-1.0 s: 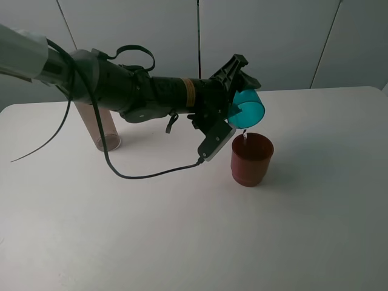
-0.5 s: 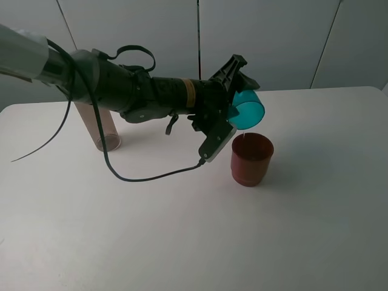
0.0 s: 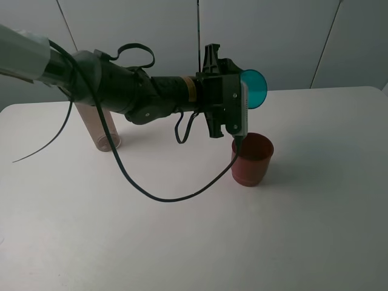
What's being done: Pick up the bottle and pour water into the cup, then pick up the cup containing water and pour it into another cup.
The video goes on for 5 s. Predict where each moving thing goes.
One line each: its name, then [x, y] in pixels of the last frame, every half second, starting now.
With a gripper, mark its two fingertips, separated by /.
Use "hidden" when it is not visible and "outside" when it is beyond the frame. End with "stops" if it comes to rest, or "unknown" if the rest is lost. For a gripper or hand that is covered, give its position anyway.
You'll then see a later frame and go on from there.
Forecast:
translucent teal cup: [249, 89] [203, 68] [184, 85] [190, 120] [190, 124] [188, 124] [186, 124] stops
black robot gripper: [244, 107]/[244, 72] [222, 79]/[197, 65] [202, 95]/[176, 85] [206, 128]/[181, 118] [206, 132]/[181, 122] [205, 133]/[178, 121] outside outside outside outside outside

